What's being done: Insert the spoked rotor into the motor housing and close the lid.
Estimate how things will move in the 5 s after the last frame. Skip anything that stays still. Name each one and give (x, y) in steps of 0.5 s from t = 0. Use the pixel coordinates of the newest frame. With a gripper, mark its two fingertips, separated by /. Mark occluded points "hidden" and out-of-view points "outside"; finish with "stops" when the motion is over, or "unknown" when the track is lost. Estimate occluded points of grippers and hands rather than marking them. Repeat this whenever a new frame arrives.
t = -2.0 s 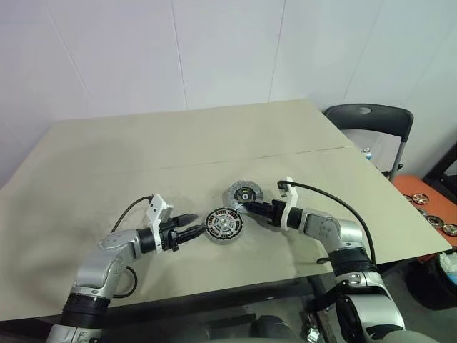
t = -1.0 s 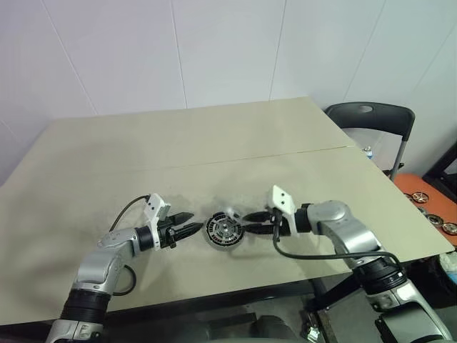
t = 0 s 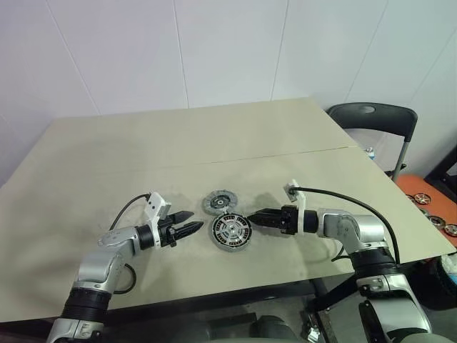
round motor housing: (231, 232) (229, 232) (227, 232) (227, 232) (236, 224) (244, 210) (250, 198) (253, 194) (255, 196) stops
grey motor lid: (220, 202) (218, 202) (215, 202) (211, 200) (222, 189) (237, 177) (251, 166) (260, 163) (261, 164) (262, 165) (262, 168)
right gripper: (247, 217)/(251, 219) (230, 206)/(234, 209) (223, 202)/(227, 206) (219, 199)/(223, 203) (231, 189)/(235, 193) (245, 178)/(248, 183) (258, 168)/(258, 174) (267, 166)/(265, 171) (268, 167)/(267, 172) (269, 168)/(268, 173) (260, 174)/(268, 176)

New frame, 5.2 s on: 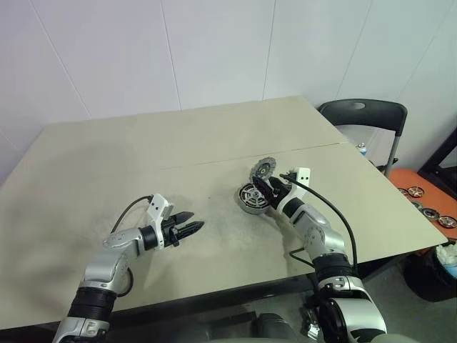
round motor housing: (253, 199) (255, 199) (257, 198) (261, 199) (261, 198) (257, 198) (252, 199) (245, 201) (238, 203) (230, 205) (220, 209)
grey motor lid: (263, 170) (260, 168) (265, 173) (269, 173) (269, 173) (265, 173) (260, 176) (256, 179) (252, 182) (249, 187) (246, 194)
right gripper: (253, 178)/(268, 178) (252, 179)/(264, 175) (252, 191)/(260, 174) (257, 213)/(260, 189) (260, 210)/(266, 188) (259, 207)/(264, 186) (251, 208)/(257, 186) (239, 207)/(246, 186) (227, 206)/(234, 186) (216, 206)/(225, 190) (208, 203)/(216, 197)

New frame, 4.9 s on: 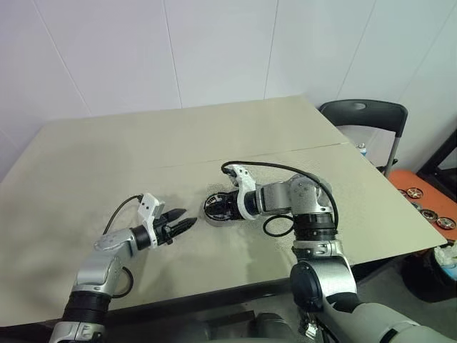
round motor housing: (220, 209) (220, 209) (220, 209) (218, 209) (214, 212) (212, 216) (214, 216) stops
grey motor lid: (245, 194) (249, 195) (250, 194) (247, 191) (237, 183) (221, 188) (213, 204) (211, 209) (211, 208) (212, 206) (217, 210)
left gripper: (198, 218)/(187, 210) (196, 218)/(186, 209) (190, 196)/(180, 184) (189, 197)/(179, 184) (187, 197)/(176, 185) (185, 197)/(174, 186) stops
right gripper: (204, 209)/(214, 198) (221, 181)/(226, 192) (246, 202)/(252, 217) (256, 187)/(258, 193) (246, 184)/(250, 187) (231, 193)/(235, 189) (226, 189)/(231, 183) (207, 211)/(221, 194) (200, 213)/(215, 196) (202, 209)/(215, 194) (206, 214)/(218, 195)

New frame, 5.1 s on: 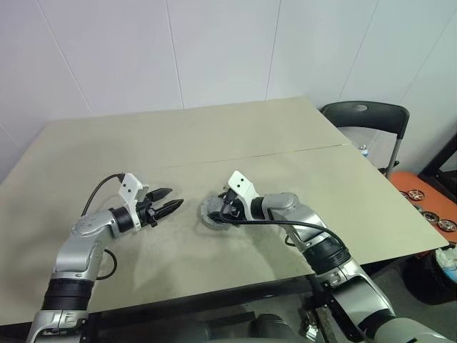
left gripper: (184, 199)/(173, 189) (186, 201)/(175, 191) (189, 203)/(178, 193) (196, 205)/(186, 194) (196, 205)/(186, 194) (196, 205)/(186, 195) (196, 206)/(186, 195) (196, 207)/(185, 196) (200, 206)/(190, 197) (211, 204)/(204, 199) (220, 203)/(214, 200)

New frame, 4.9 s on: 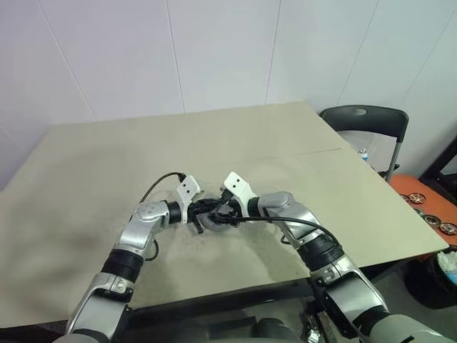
round motor housing: (217, 216) (217, 216) (216, 215) (214, 215) (212, 214) (209, 211) (212, 184) (218, 170) (211, 182) (210, 174) (159, 180)
grey motor lid: (217, 213) (217, 213) (216, 213) (214, 212) (212, 211) (209, 208) (212, 182) (218, 167) (211, 180) (210, 171) (159, 177)
left gripper: (220, 202)/(214, 200) (218, 204)/(213, 202) (217, 204)/(211, 202) (215, 202)/(210, 200) (213, 199)/(208, 197) (200, 190)/(195, 188) (190, 184)/(185, 185) (206, 167)/(202, 182) (219, 169)/(215, 184) (211, 159)/(208, 176) (159, 166)/(159, 180)
right gripper: (208, 217)/(218, 199) (209, 213)/(223, 197) (213, 209)/(226, 197) (214, 203)/(223, 200) (216, 197)/(221, 202) (212, 193)/(219, 200) (221, 169)/(228, 179) (227, 155)/(232, 167) (221, 169)/(226, 179) (218, 154)/(226, 166) (218, 151)/(227, 166)

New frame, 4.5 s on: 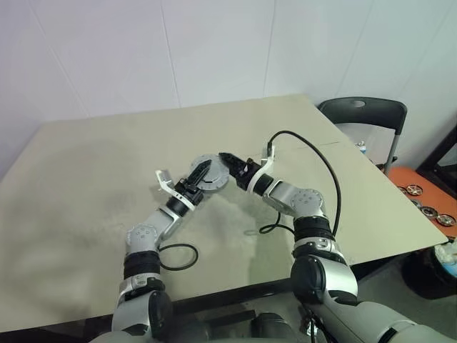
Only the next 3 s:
round motor housing: (210, 174) (159, 180) (123, 187) (118, 191) (116, 194) (125, 191) (128, 190)
grey motor lid: (210, 171) (159, 177) (122, 184) (117, 188) (116, 191) (124, 188) (127, 187)
left gripper: (211, 159)/(208, 176) (159, 166)/(159, 180) (106, 177)/(106, 193) (74, 195)/(60, 216) (193, 198)/(172, 185) (195, 193)/(173, 180) (196, 190)/(174, 177)
right gripper: (218, 154)/(226, 166) (218, 151)/(227, 166) (219, 150)/(228, 166) (223, 161)/(234, 169) (235, 180)/(251, 171) (230, 179)/(250, 167) (228, 181)/(248, 168)

